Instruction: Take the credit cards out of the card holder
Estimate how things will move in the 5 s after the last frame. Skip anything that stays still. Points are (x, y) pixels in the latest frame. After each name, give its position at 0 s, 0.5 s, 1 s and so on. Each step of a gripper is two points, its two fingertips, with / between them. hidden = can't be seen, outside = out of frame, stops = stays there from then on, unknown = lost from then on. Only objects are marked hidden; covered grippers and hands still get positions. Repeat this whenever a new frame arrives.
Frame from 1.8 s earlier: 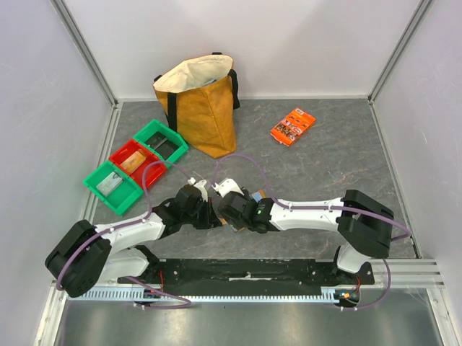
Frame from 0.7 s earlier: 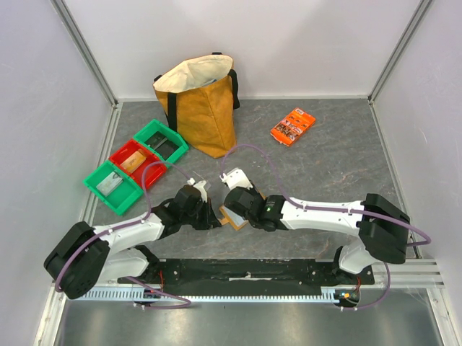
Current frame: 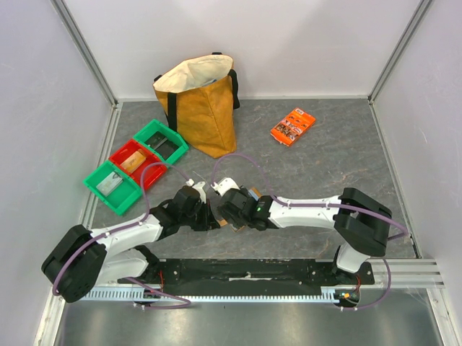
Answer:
tan card holder: (241, 210) (241, 210) (239, 208) (239, 209) (238, 209) (237, 207) (234, 207) (233, 205) (235, 206) (237, 206) (239, 207)
white credit card: hidden hidden hidden hidden hidden hidden hidden (233, 200) (238, 201) (243, 202) (246, 203)
robot's left gripper: (219, 226)/(219, 226) (219, 226)/(219, 226) (219, 225)/(219, 225) (220, 228)/(220, 228) (219, 227)/(219, 227) (218, 228)/(218, 228) (218, 231)/(218, 231) (214, 224)/(214, 224) (207, 209)/(217, 209) (225, 202)/(237, 200) (233, 203)/(242, 200)
robot's right gripper: (233, 219)/(247, 207) (233, 221)/(246, 209) (237, 217)/(247, 207) (237, 211)/(248, 201) (232, 221)/(243, 209) (236, 219)/(243, 211) (242, 206)/(244, 203) (247, 199)/(247, 199) (258, 205)/(266, 203) (253, 193)/(257, 192) (254, 199)/(256, 198)

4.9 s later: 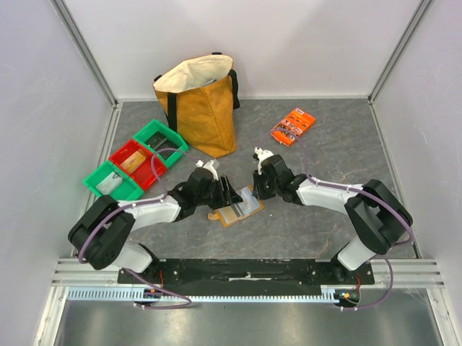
white credit card: (247, 203) (245, 204) (244, 206) (242, 206) (241, 206) (239, 206) (237, 207) stops
gold credit card: (231, 213) (229, 213) (227, 213) (225, 213) (224, 213) stops
robot's left gripper: (232, 202)/(242, 200) (235, 204)/(242, 201) (233, 205)/(241, 202) (232, 204)/(240, 202) (232, 206)/(237, 204) (232, 207)/(232, 207) (228, 207)/(228, 207) (229, 210)/(229, 210) stops
robot's right gripper: (253, 194)/(255, 193) (254, 202)/(255, 201) (256, 197)/(257, 197) (248, 201)/(249, 201) (247, 205)/(247, 205) (247, 205)/(247, 205) (247, 205)/(247, 205) (248, 205)/(248, 205) (243, 208)/(243, 208) stops

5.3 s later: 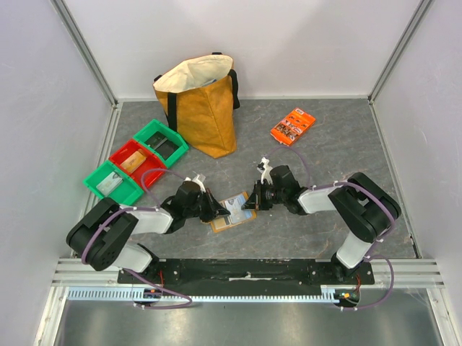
white credit card: (235, 210) (232, 211) (231, 212) (230, 213) (230, 213) (227, 213) (227, 208) (228, 201) (230, 194) (232, 188) (232, 179)
robot's left gripper: (229, 213)/(229, 213) (226, 214)/(226, 214) (224, 216)/(224, 216) (224, 216)/(224, 216) (225, 214)/(227, 213) (223, 212)/(223, 212) (215, 217)/(215, 217) (223, 200)/(223, 200) (228, 203)/(228, 203) (217, 183)/(227, 195) (209, 175)/(221, 183)
robot's right gripper: (244, 208)/(244, 208) (244, 208)/(244, 208) (247, 208)/(247, 208) (239, 210)/(239, 210) (239, 211)/(239, 211) (240, 209)/(240, 209) (250, 206)/(251, 206) (243, 193)/(253, 180) (239, 201)/(240, 190) (239, 190)/(239, 190) (239, 178)/(239, 178)

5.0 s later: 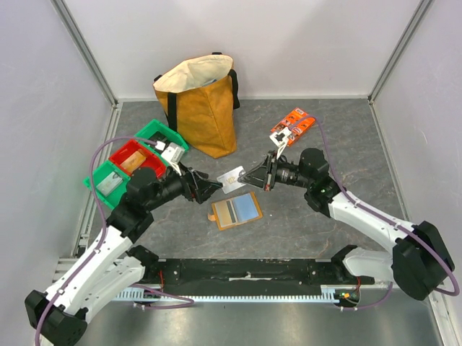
white credit card: (232, 180) (229, 177) (225, 175) (180, 168) (128, 175) (112, 180) (110, 183) (108, 181) (109, 181) (108, 183) hidden
robot's left gripper: (209, 175)/(222, 183) (212, 178)/(221, 181) (219, 176)/(219, 176) (190, 166)/(190, 166) (126, 176)/(126, 176) (107, 180)/(107, 180) (104, 178)/(104, 178) (101, 174)/(101, 174) (100, 179)/(103, 174) (89, 178)/(96, 168) (129, 152)/(142, 144)
robot's right gripper: (239, 179)/(239, 179) (237, 173)/(237, 173) (233, 175)/(233, 175) (236, 182)/(247, 176) (241, 200)/(257, 188) (242, 205)/(259, 190) (244, 205)/(261, 189) (243, 207)/(260, 191) stops

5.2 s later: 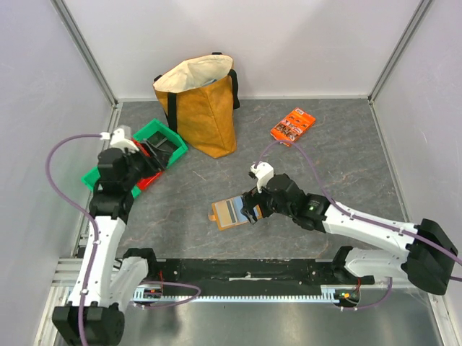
robot's left gripper: (158, 158)/(171, 153) (201, 205)/(213, 203) (207, 216)/(211, 215) (210, 220)/(210, 220) stops
robot's right gripper: (242, 211)/(260, 196) (238, 208)/(257, 196) (228, 214)/(247, 201) (221, 216)/(240, 202) (224, 215)/(243, 202) (224, 207)/(244, 194) (224, 209)/(242, 195) (222, 216)/(238, 202) (222, 216)/(237, 203) (221, 213)/(234, 200) (220, 217)/(234, 204)

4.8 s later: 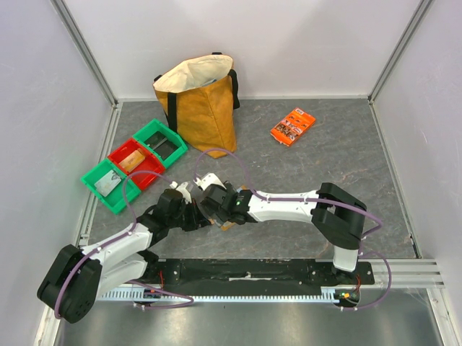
robot's left gripper: (210, 223)/(210, 223) (209, 223)/(209, 223) (209, 224)/(209, 224) (209, 224)/(209, 224) (204, 218)/(213, 216) (217, 200)/(225, 197) (227, 203)/(233, 200) (229, 206)/(235, 203) (229, 209)/(235, 206) (232, 209)/(235, 208) (232, 211)/(232, 211)
robot's right gripper: (219, 215)/(233, 202) (221, 216)/(234, 204) (222, 211)/(234, 201) (237, 193)/(249, 185) (248, 192)/(257, 187) (244, 190)/(247, 189) (248, 206)/(251, 206) (246, 197)/(247, 197) (247, 206)/(247, 206) stops

